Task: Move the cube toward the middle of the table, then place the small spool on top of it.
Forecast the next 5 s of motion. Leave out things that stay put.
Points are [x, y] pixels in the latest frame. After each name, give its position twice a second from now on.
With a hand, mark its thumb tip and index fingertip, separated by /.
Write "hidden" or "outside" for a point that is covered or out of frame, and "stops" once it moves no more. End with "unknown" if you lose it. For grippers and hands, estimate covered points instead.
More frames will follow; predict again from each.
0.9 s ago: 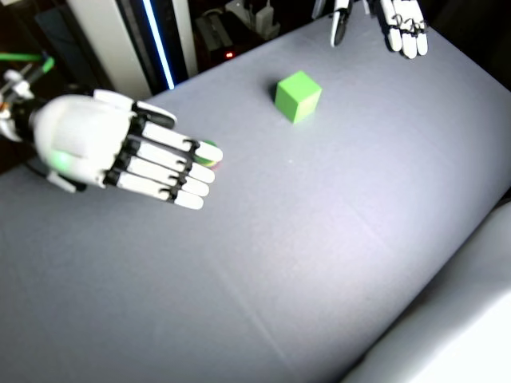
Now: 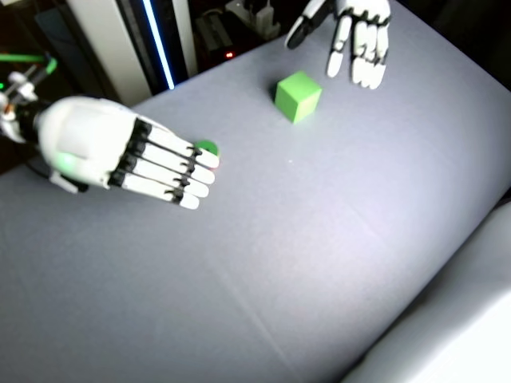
green cube: [298, 97] [298, 97] [300, 97] [312, 103] [338, 128] [328, 144] [317, 160] [313, 164] stops
left robot hand: [174, 140]/[217, 162] [176, 139]/[217, 163] [175, 142]/[217, 162] [174, 143]/[217, 163] [172, 146]/[216, 165] [171, 148]/[210, 165] [170, 150]/[203, 164] [171, 150]/[206, 165] [176, 141]/[224, 151] [182, 136]/[231, 132] [191, 143]/[234, 140]
right robot hand: [289, 46]/[331, 75] [272, 64]/[301, 104] [278, 78]/[291, 116] [302, 86]/[301, 117] [327, 108]/[331, 146] [315, 127]/[321, 167] [303, 146]/[311, 187] [289, 144]/[308, 193] [309, 107]/[354, 136] [321, 63]/[372, 84] [329, 40]/[388, 56]

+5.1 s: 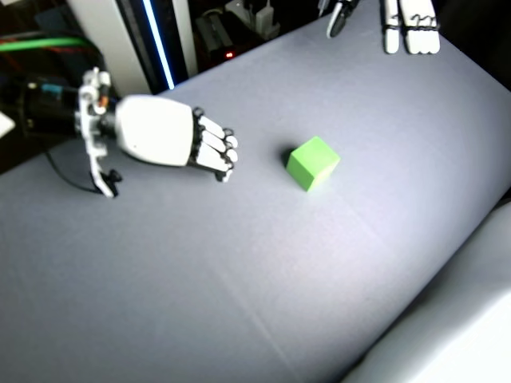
left robot hand: [192, 144]/[235, 143] [194, 147]/[229, 146] [196, 149]/[224, 149] [197, 152]/[219, 152] [226, 150]/[253, 154] [276, 144]/[301, 146] [307, 142]/[331, 142] [311, 145]/[335, 145] [310, 145]/[342, 146] [308, 136]/[359, 135] [299, 121]/[368, 113]
right robot hand: [331, 36]/[391, 52] [331, 37]/[390, 53] [332, 39]/[390, 55] [333, 40]/[389, 57] [332, 42]/[389, 59] [332, 43]/[388, 61] [332, 44]/[387, 63] [333, 45]/[386, 64] [332, 45]/[386, 65] [333, 44]/[389, 60] [339, 40]/[406, 44]

